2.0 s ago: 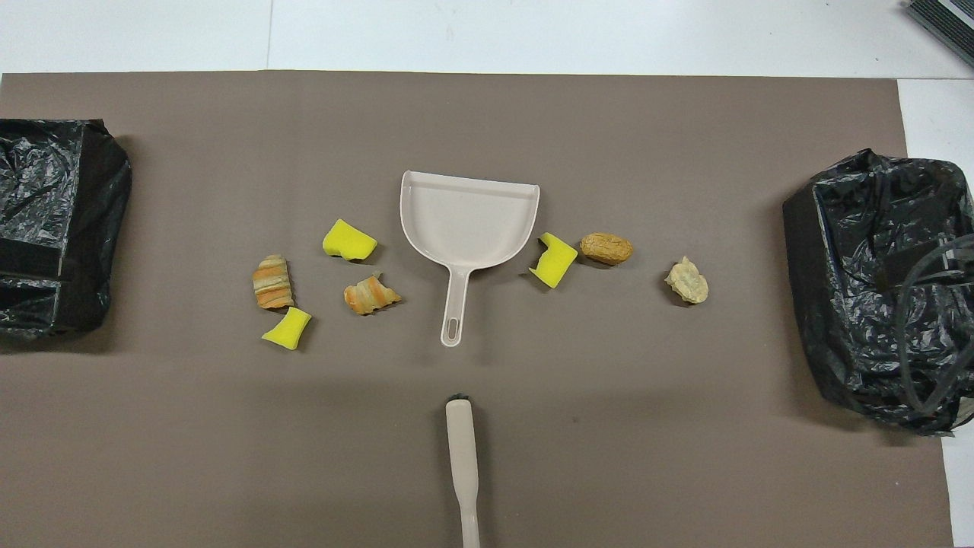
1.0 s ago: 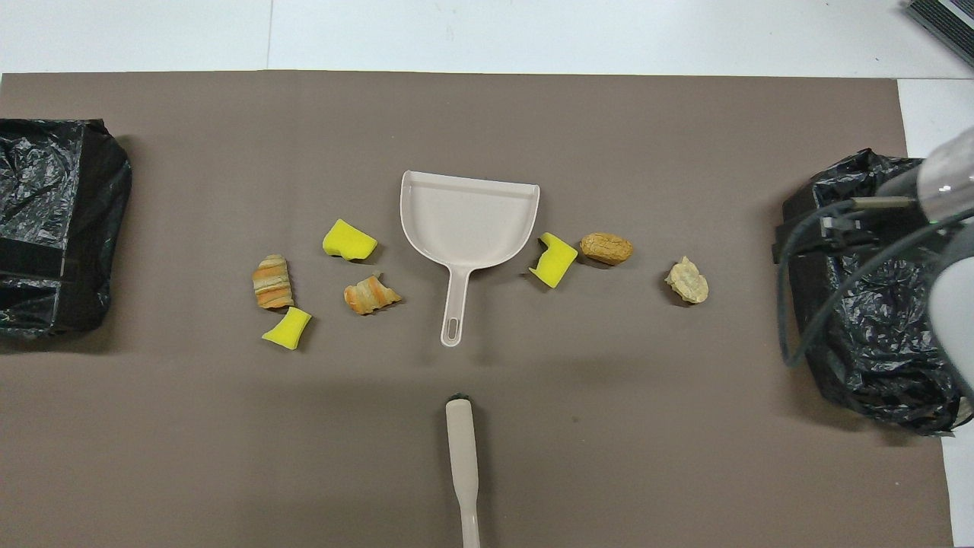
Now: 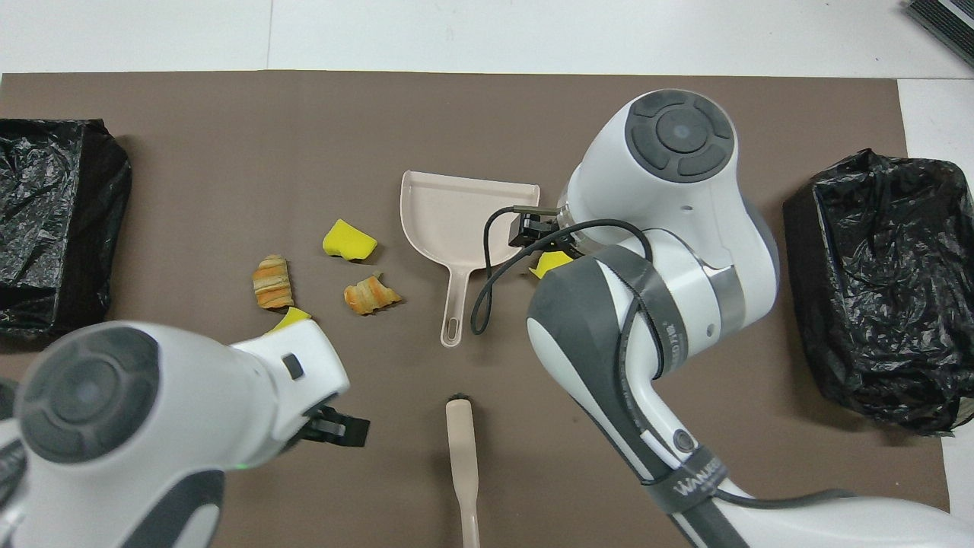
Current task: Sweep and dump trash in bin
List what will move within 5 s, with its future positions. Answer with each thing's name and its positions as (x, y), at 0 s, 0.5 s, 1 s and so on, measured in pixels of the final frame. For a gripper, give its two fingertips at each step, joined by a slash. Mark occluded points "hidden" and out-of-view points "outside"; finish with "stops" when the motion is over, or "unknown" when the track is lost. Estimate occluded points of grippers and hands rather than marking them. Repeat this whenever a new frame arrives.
beige dustpan: (467, 234) (467, 234) (467, 234) (467, 234) (474, 205) (509, 157) (514, 204) (514, 249) (483, 283) stops
beige hand brush: (464, 481) (464, 481) (464, 481) (464, 481) (451, 482) (387, 422) (287, 378) (207, 339) (229, 328) (252, 322) (300, 319)
small yellow sponge piece: (288, 327) (288, 327) (288, 327) (288, 327) (288, 327) (288, 327) (288, 327) (288, 327) (288, 327) (290, 327) (330, 329)
striped bread piece: (272, 282) (272, 282) (272, 282) (272, 282) (272, 282) (272, 282) (272, 282) (272, 282) (272, 282) (287, 280) (334, 280)
robot's left gripper: (348, 424)/(276, 408) (458, 509)/(393, 498) (499, 537)/(440, 528) (488, 533)/(448, 528) (457, 542)/(441, 540) (388, 469)/(370, 467) (258, 391)/(241, 389) (206, 387)/(189, 388) (239, 368)/(222, 372) (259, 360)/(243, 363) (308, 357)/(293, 359)
robot's right gripper: (598, 255)/(532, 246) (525, 275)/(466, 264) (474, 297)/(417, 290) (468, 302)/(440, 299) (481, 276)/(461, 276) (560, 226)/(541, 234) (612, 223)/(603, 240) (597, 234)/(597, 254) (559, 262)/(561, 281) stops

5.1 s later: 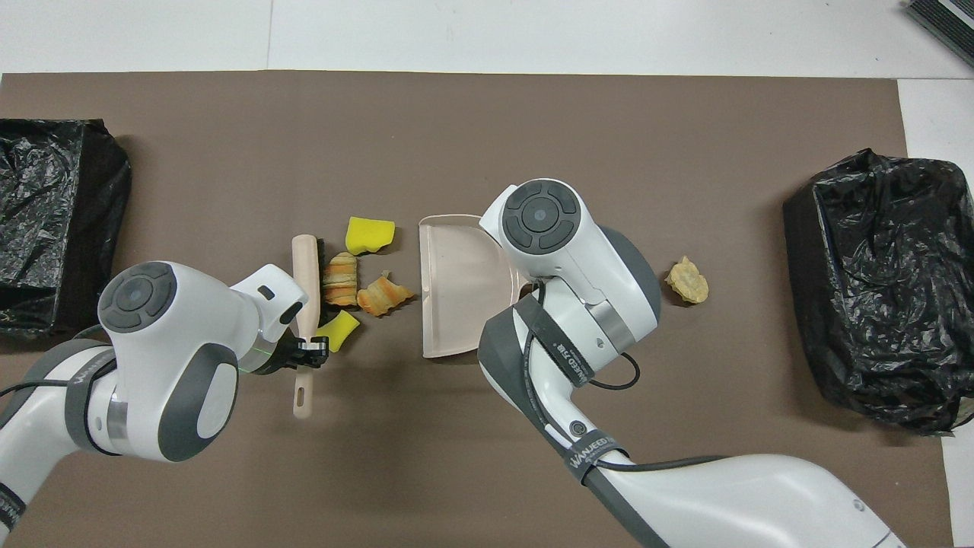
beige dustpan: (478, 285) (478, 285) (480, 284) (481, 283) (481, 283) (481, 283) (481, 283) (485, 282) (489, 280) (489, 280) (498, 278)
beige hand brush: (306, 318) (372, 334) (421, 347) (431, 347) (374, 334) (378, 336) (420, 331) (470, 350) (469, 360) (458, 382) (444, 401)
yellow sponge chunk: (368, 234) (400, 233) (401, 253) (399, 276) (399, 276) (407, 272) (440, 258) (476, 253) (461, 260) (448, 279) (456, 280)
small yellow sponge piece: (336, 329) (396, 348) hidden (406, 315) (406, 316) (406, 317) hidden hidden hidden hidden (482, 332)
striped bread piece: (341, 280) (402, 295) (452, 300) (472, 301) (472, 301) (472, 301) (473, 301) (493, 295) (494, 295) (492, 297) (500, 298)
orange croissant piece: (385, 294) (433, 291) (478, 277) (495, 274) (495, 274) (495, 274) (495, 274) (507, 272) (507, 269) (507, 266) (515, 266)
robot's left gripper: (315, 358)/(299, 359) (376, 374)/(361, 375) (446, 387)/(430, 387) (449, 393)/(432, 395) (377, 361)/(361, 368) (400, 368)/(385, 373) (440, 364)/(424, 368) (487, 386)/(471, 388) (483, 403)/(467, 406) (476, 419)/(459, 424) (463, 443)/(445, 448)
robot's right gripper: (555, 260)/(557, 279) (556, 260)/(557, 279) (561, 260)/(562, 279) (561, 260)/(562, 279) (561, 260)/(562, 279) (561, 260)/(563, 279) (562, 260)/(563, 279) (568, 260)/(569, 278) (570, 258)/(571, 277) (570, 259)/(571, 277) (580, 258)/(581, 277)

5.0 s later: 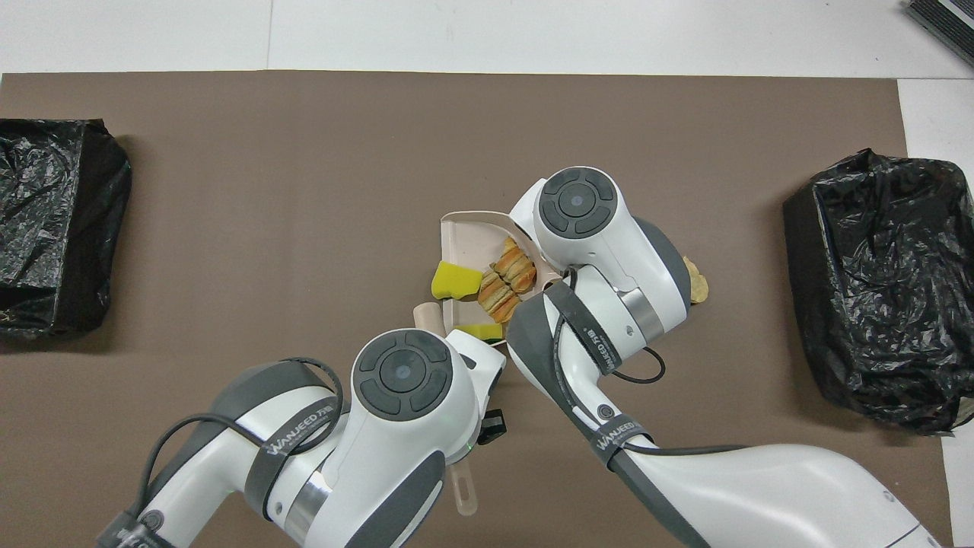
beige dustpan: (498, 279) (508, 273) (547, 265) (663, 257) (779, 249) (889, 254) (972, 264) (970, 250) (972, 251) (921, 235) (788, 186)
beige hand brush: (444, 399) (449, 469) (472, 515) (473, 509) (474, 504) stops
yellow sponge chunk: (455, 280) (468, 276) (506, 269) (618, 259) (729, 250) (836, 254) (908, 268) (870, 271) (857, 287) stops
small yellow sponge piece: (481, 332) (495, 327) (538, 322) (651, 318) (765, 313) (869, 319) (943, 325) (914, 310) (866, 330) stops
striped bread piece: (499, 298) (516, 289) (558, 283) (668, 277) (778, 272) (888, 279) (967, 286) (933, 267) (903, 268) hidden (903, 268)
orange croissant piece: (514, 266) (527, 256) (565, 246) (676, 239) (787, 232) (893, 238) (972, 246) (941, 230) (867, 240) hidden (864, 241)
robot's left gripper: (464, 441)/(446, 445) (456, 518)/(438, 522) outside outside (486, 538)/(457, 544) (507, 492)/(445, 508) (407, 380)/(348, 391) (280, 302)/(218, 307) (167, 258)/(91, 257) (91, 255)/(4, 254) (81, 259)/outside
robot's right gripper: (579, 258)/(580, 277) (590, 241)/(594, 259) (615, 224)/(619, 243) (723, 210)/(727, 230) (859, 207)/(864, 228) outside outside outside outside outside (896, 224)/(882, 243)

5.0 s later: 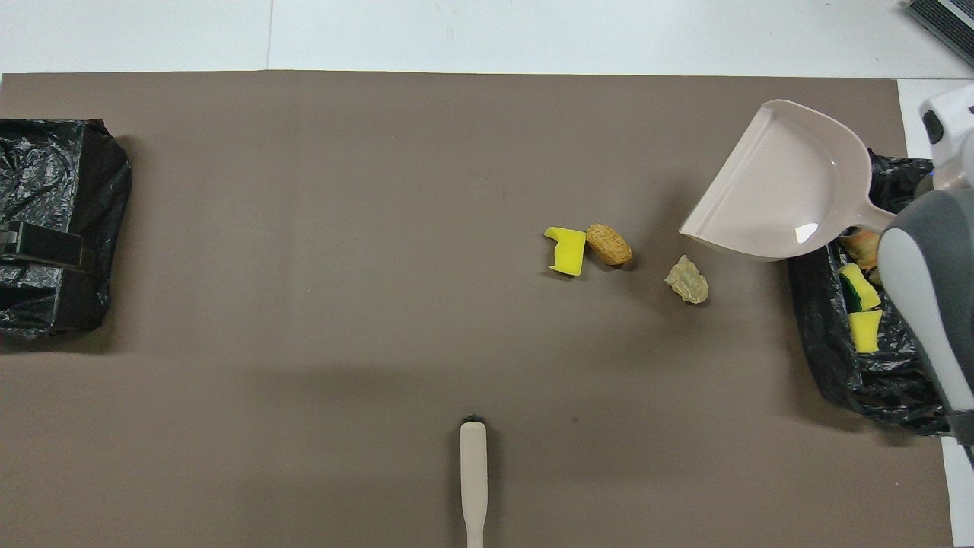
beige dustpan: (793, 187) (652, 171) (543, 191) (480, 220) (461, 237) stops
robot's left gripper: (81, 259)/outside (83, 264)/outside (76, 265)/outside (75, 266)/outside (77, 271)/outside (86, 274)/(1, 272) (140, 274)/(59, 267) (248, 265)/(174, 254) (371, 263)/(307, 256) (465, 284)/(409, 279) (483, 301)/(429, 294)
robot's right gripper: (902, 223)/(889, 243) (708, 235)/(689, 247) (571, 268)/(551, 273) (480, 298)/(461, 299) (473, 307)/(454, 308) (475, 309)/(454, 309) (501, 319)/(442, 318) (526, 400)/(463, 400) (528, 502)/(466, 500) outside outside

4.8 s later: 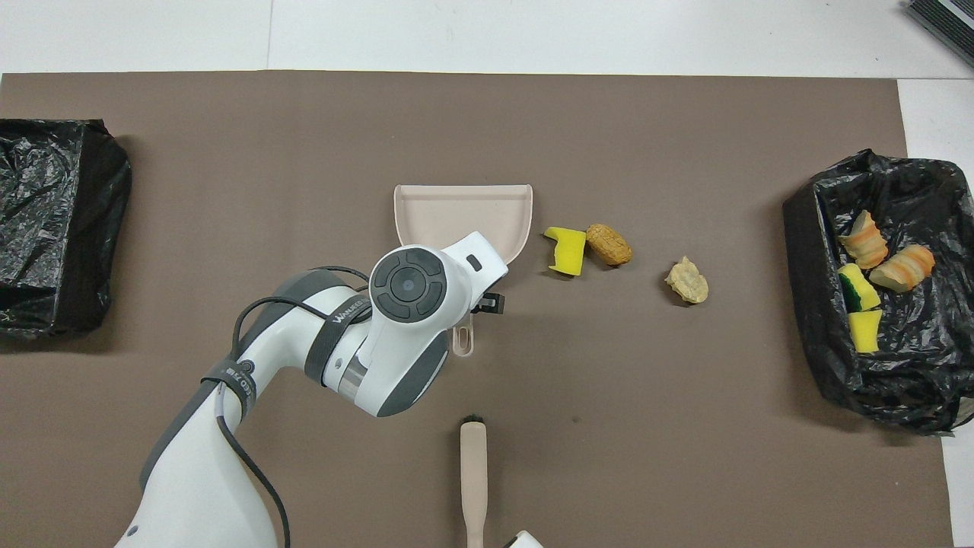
beige dustpan: (463, 241) (461, 240) (442, 232) (424, 244) (419, 254) (428, 256) (438, 260) (446, 267) stops
beige hand brush: (473, 501) (492, 497) (556, 461) (658, 386) (722, 328) (721, 301) (669, 292) (648, 286) (640, 289) (604, 291) (539, 299)
notched yellow sponge piece: (566, 251) (566, 251) (566, 251) (566, 251) (566, 251) (566, 251) (564, 250) (561, 249) (560, 248) (534, 246) (463, 251)
brown nugget: (609, 245) (609, 245) (609, 245) (609, 245) (609, 245) (609, 245) (604, 243) (593, 234) (589, 231) (563, 228) (491, 236)
pale crumbly food lump: (686, 280) (686, 280) (686, 280) (686, 280) (686, 280) (685, 280) (642, 279) (611, 274) (606, 272) (575, 272) (495, 288)
robot's left gripper: (482, 301)/(428, 294) (476, 296)/(429, 291) (436, 281)/(418, 277) (378, 283)/(362, 270) (364, 284)/(357, 265) (371, 278)/(366, 260) (379, 283)/(374, 265) (385, 292)/(380, 274) stops
robot's right gripper: outside outside (558, 518)/(540, 516) (671, 440)/(653, 438) (740, 368)/(722, 369) (744, 343)/(727, 345) (680, 331)/(663, 332) (644, 322)/(627, 322) (670, 325)/(654, 326) (623, 325)/(608, 327) (553, 331)/(539, 335)

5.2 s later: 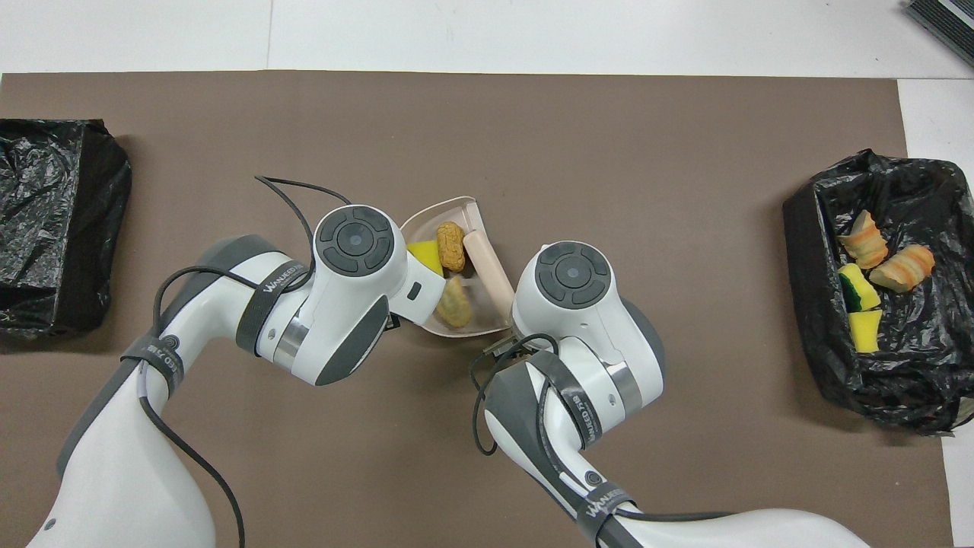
beige dustpan: (444, 271) (444, 264) (417, 259) (367, 255) (257, 250) (132, 249) (28, 258) (0, 266) hidden hidden hidden
beige hand brush: (510, 307) (536, 296) (571, 286) (586, 293) (540, 353) (504, 413) (478, 449) (476, 456) stops
notched yellow sponge piece: (425, 257) (419, 256) (390, 254) (341, 252) (232, 249) (106, 250) (14, 256) hidden hidden hidden (0, 248)
brown nugget: (452, 247) (452, 250) (424, 245) (377, 241) (273, 235) (148, 235) (58, 239) hidden hidden hidden (41, 231)
pale crumbly food lump: (453, 303) (448, 297) (416, 293) (366, 290) (261, 289) (137, 292) (49, 298) hidden hidden hidden (0, 301)
robot's left gripper: (383, 297)/(377, 280) (381, 290)/(376, 272) (361, 275)/(356, 257) (290, 281)/(285, 262) (176, 275)/(172, 254) (37, 274)/(32, 252) outside outside outside outside outside
robot's right gripper: (534, 340)/(520, 347) (562, 330)/(547, 336) (597, 315)/(582, 321) (607, 329)/(591, 334) (555, 400)/(538, 403) (512, 462)/(495, 464) (490, 493)/(472, 495) (486, 503)/(469, 505) stops

